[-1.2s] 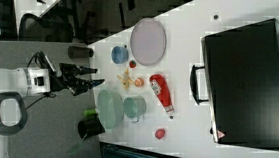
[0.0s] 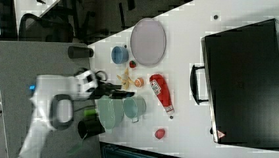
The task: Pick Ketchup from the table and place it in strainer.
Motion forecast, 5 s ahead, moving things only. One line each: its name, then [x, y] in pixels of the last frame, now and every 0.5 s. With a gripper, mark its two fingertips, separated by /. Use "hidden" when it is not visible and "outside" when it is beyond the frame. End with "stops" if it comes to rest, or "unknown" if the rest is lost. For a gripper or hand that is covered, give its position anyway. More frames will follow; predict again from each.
red ketchup bottle: [162, 93] [162, 93] [162, 93] [161, 95] [143, 94] [120, 93] [98, 92] [100, 97] [105, 103] [110, 108] [110, 108]
robot gripper: [122, 87]/[134, 94] [138, 87]/[148, 90] [150, 87]/[159, 88] [161, 91]/[167, 92] [146, 91]/[152, 92] [124, 90]/[130, 91] [102, 89]/[108, 90] [103, 95]/[108, 96] [106, 101]/[110, 103] [108, 107]/[111, 109] [82, 97]/[90, 105]

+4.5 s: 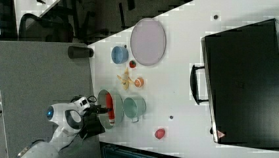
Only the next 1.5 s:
robot gripper: [109, 107]/[112, 110] [83, 97]/[91, 105] [85, 89]/[95, 104] [108, 83]/[118, 105]

